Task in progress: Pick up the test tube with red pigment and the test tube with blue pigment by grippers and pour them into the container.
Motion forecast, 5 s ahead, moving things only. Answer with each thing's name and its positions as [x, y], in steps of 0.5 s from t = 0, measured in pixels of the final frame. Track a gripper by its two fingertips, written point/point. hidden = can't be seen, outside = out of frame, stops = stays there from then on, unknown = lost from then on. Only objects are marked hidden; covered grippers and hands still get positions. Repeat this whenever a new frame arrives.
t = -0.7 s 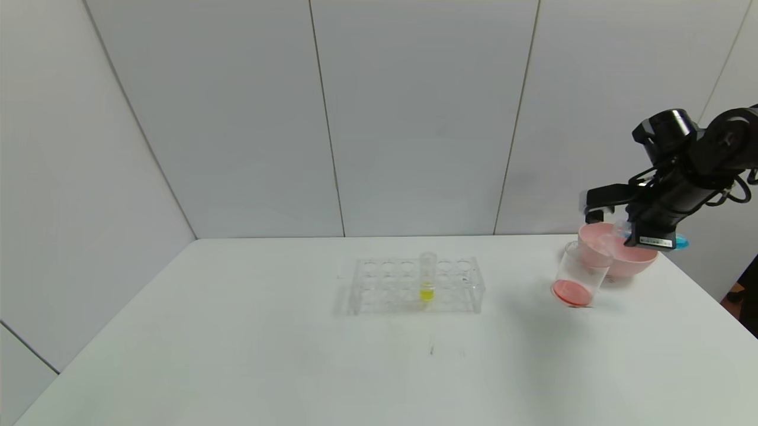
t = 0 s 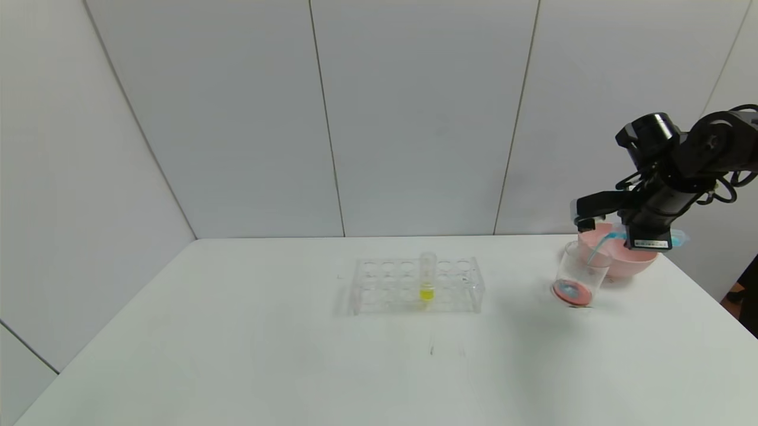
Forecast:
clear test tube with blue pigment: [649, 237] [656, 229] [663, 225] [658, 225] [653, 226] [657, 235] [663, 246] [704, 251] [733, 233] [690, 232] [630, 213]
robot's right gripper: [628, 242]/[627, 229] [633, 238]/[630, 224] [640, 238]/[635, 224] [633, 238]/[628, 225] [634, 236]/[630, 222] [613, 227]/[615, 215] [642, 234]/[644, 227] [692, 238]/[698, 232] [730, 214]/[743, 214] [678, 214]/[691, 214] [623, 190]/[635, 190]

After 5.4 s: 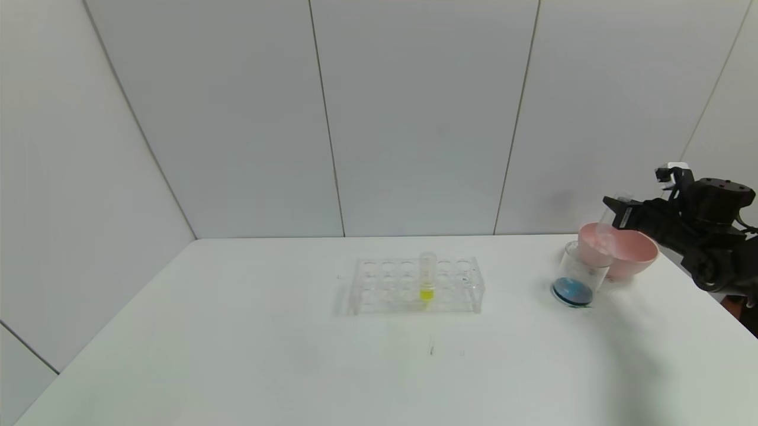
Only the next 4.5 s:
clear test tube with blue pigment: [610, 220] [603, 240] stops
robot's right gripper: [608, 199]/[619, 199] [602, 198]/[628, 198] [564, 188]/[600, 187] [566, 177]/[610, 178] [696, 129]/[757, 133] outside outside outside outside outside

